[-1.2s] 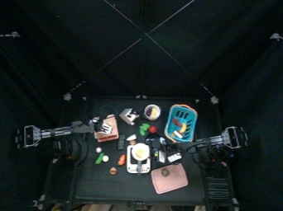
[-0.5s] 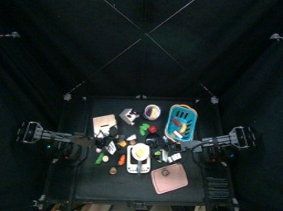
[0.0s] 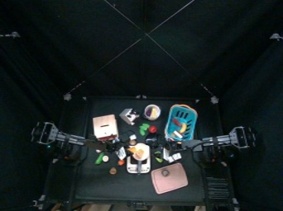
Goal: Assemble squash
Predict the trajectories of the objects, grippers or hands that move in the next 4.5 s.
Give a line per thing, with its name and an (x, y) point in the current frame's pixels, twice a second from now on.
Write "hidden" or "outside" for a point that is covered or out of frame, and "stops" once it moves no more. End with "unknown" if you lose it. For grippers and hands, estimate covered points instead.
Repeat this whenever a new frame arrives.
orange squash piece: (132, 150) (137, 151) (139, 151) (140, 150) (140, 151) stops
robot's left gripper: (129, 151) (135, 149) (137, 148) (136, 147) (138, 150) (140, 151) stops
robot's right gripper: (154, 149) (155, 149) (155, 150) (156, 150) (157, 153) stops

